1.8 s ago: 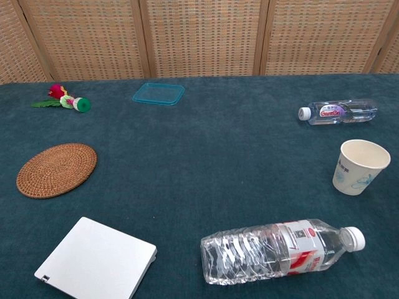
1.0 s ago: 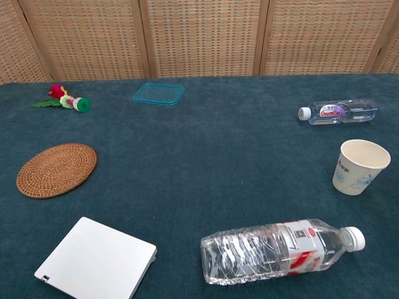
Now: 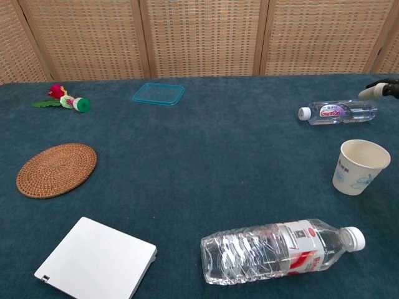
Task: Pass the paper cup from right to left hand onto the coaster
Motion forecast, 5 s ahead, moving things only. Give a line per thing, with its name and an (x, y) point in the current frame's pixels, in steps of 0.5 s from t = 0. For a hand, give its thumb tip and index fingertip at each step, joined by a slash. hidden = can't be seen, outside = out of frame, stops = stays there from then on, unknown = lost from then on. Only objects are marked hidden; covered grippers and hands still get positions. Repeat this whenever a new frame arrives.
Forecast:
white paper cup with blue flower print: (360, 166) (360, 166) (360, 167) (364, 170) (349, 158) (283, 141) (220, 132) (200, 134) (198, 133) (201, 132) (201, 133)
right robot hand: (398, 163)/(360, 95) (383, 183)/(342, 120) (379, 187)/(343, 138) (377, 188)/(350, 150) (359, 174)/(337, 141) (293, 156)/(272, 122) (229, 145)/(211, 113) (209, 147)/(193, 116) (218, 144)/(193, 99) (273, 151)/(241, 91) (353, 177)/(321, 99)

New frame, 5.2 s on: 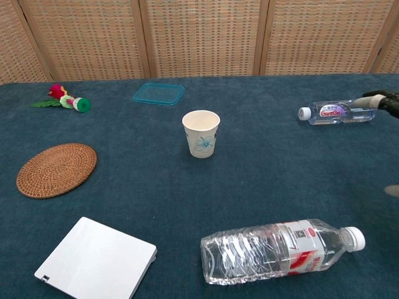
white paper cup with blue flower print: (201, 133) (201, 133) (201, 133) (201, 133) (201, 133) (201, 133) (195, 135) (183, 127) (138, 115) (54, 130) (16, 151)
right robot hand: (386, 190)/(355, 103) (398, 162)/(388, 88) outside outside outside outside outside outside outside outside outside
left robot hand: outside (53, 110)/(92, 46) (123, 121)/(159, 71) (160, 126)/(192, 84) (179, 139)/(209, 101) (188, 135)/(212, 111) (183, 129)/(201, 115) (172, 119)/(186, 106) (124, 106)/(141, 93) (34, 122)/(55, 105) (0, 148)/(16, 128)

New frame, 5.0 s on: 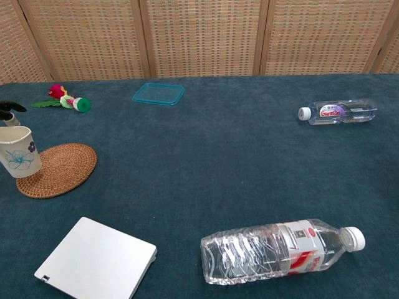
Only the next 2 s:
white paper cup with blue flower print: (16, 151) (40, 142) (41, 147) stops
left robot hand: (0, 148)/(16, 128) (20, 138)/(39, 120) (19, 159)/(54, 120) (8, 149)/(44, 105) (0, 115)/(15, 59)

